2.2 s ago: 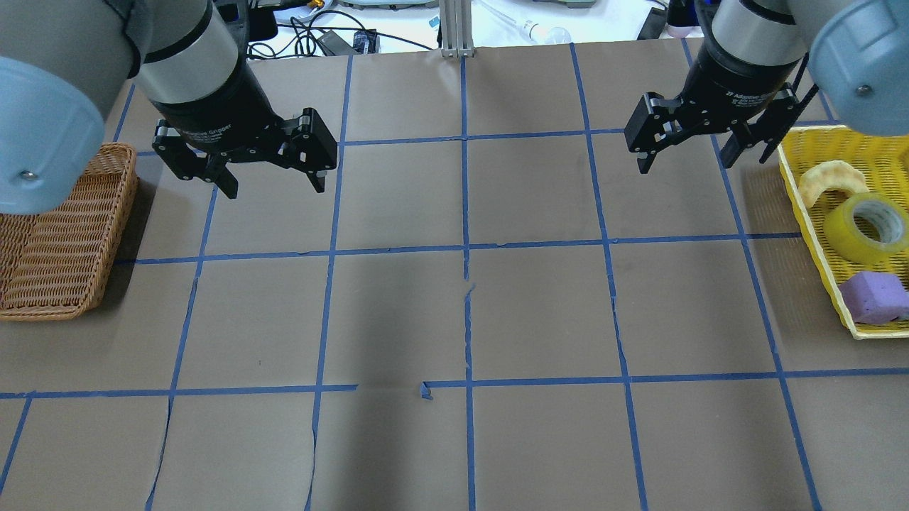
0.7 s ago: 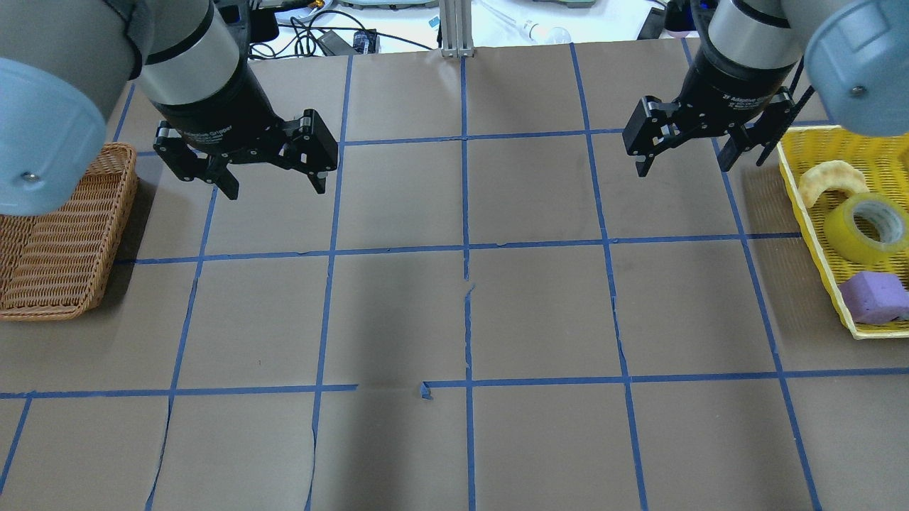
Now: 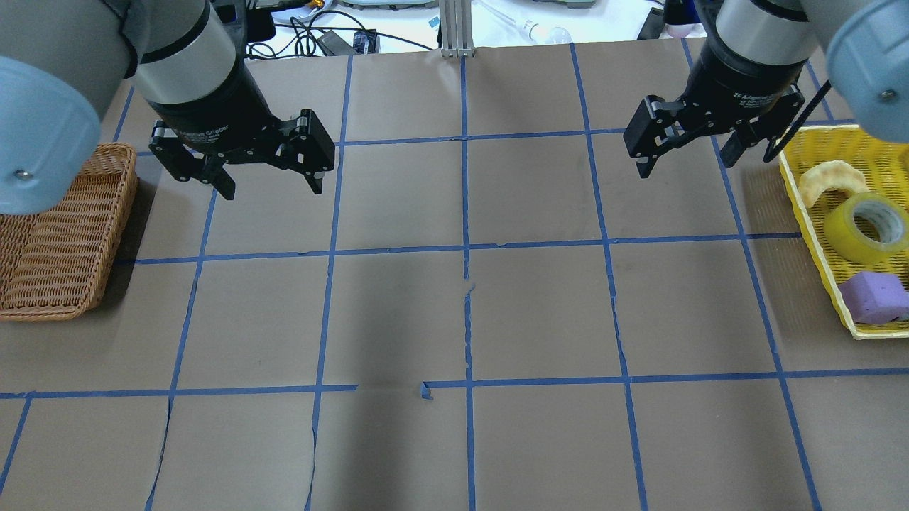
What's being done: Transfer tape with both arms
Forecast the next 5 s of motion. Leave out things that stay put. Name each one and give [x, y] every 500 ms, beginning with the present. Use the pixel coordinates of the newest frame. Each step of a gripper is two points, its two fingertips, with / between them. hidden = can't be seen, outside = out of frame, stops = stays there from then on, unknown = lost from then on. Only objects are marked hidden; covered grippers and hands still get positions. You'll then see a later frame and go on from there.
yellow tape roll: [866, 229] [866, 229] [866, 229] [866, 229] [866, 229] [870, 225] [879, 216] [888, 207] [837, 194] [704, 178] [543, 230]
robot's right gripper: [644, 171]/[721, 162] [659, 166]/[736, 159] [763, 147]/[837, 154] [838, 160]/[905, 173] [836, 186]/[897, 195] [830, 209]/[889, 218] [839, 221]/[867, 226] [858, 212]/[872, 214] [830, 175]/[845, 177] [662, 165]/[676, 169] [508, 213]/[520, 219]

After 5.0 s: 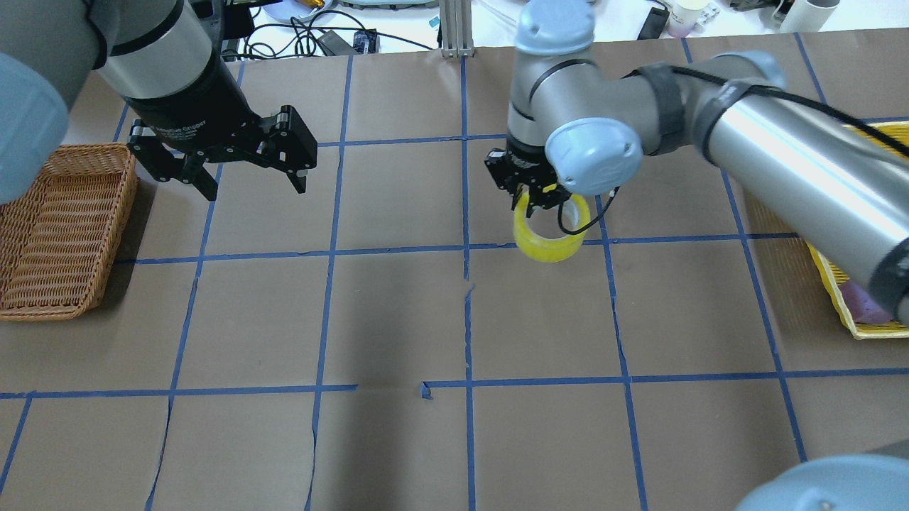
yellow tape roll: [551, 224] [482, 275] [464, 294] [467, 297] [467, 297] [467, 297] [467, 297] [467, 290] [450, 259] [313, 200] [133, 197]
robot's left gripper: [219, 194]/[300, 186] [215, 196]/[296, 188] [205, 200]/[284, 189] [232, 236]/[303, 213] [303, 297]/[358, 262] [382, 310]/[421, 269] [431, 314]/[465, 274] [441, 319]/[468, 289] [429, 282]/[439, 274] [282, 202]/[295, 198] [78, 188]/[91, 191]
robot's right gripper: [518, 208]/[530, 213] [446, 259]/[457, 264] [439, 279]/[449, 284] [417, 255]/[455, 281] [458, 208]/[506, 230] [545, 176]/[606, 188] [571, 173]/[637, 177] [571, 151]/[641, 158] [585, 159]/[659, 157] [612, 173]/[685, 168] [634, 170]/[708, 168]

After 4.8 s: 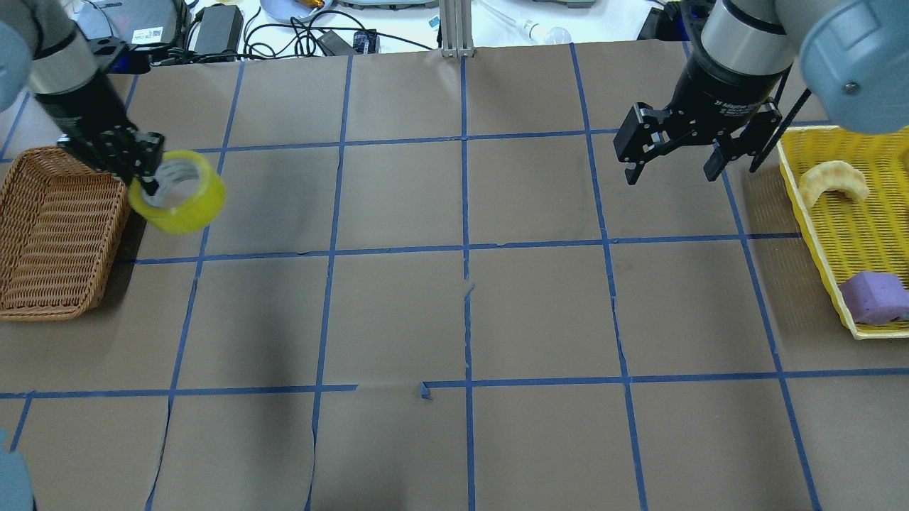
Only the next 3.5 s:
yellow tape roll: [178, 192] [62, 206] [40, 229] [51, 229] stops
robot's left gripper: [146, 189]/[160, 190] [17, 195]/[28, 199] [12, 215]/[21, 220] [12, 197]/[40, 210] [48, 172]/[99, 175] [170, 190]/[241, 179] [235, 185]/[305, 180] [251, 148]/[321, 147]
robot's right gripper: [631, 178]/[704, 175] [635, 165]/[709, 162] [617, 166]/[691, 162] [615, 164]/[690, 161] [616, 165]/[691, 161] stops

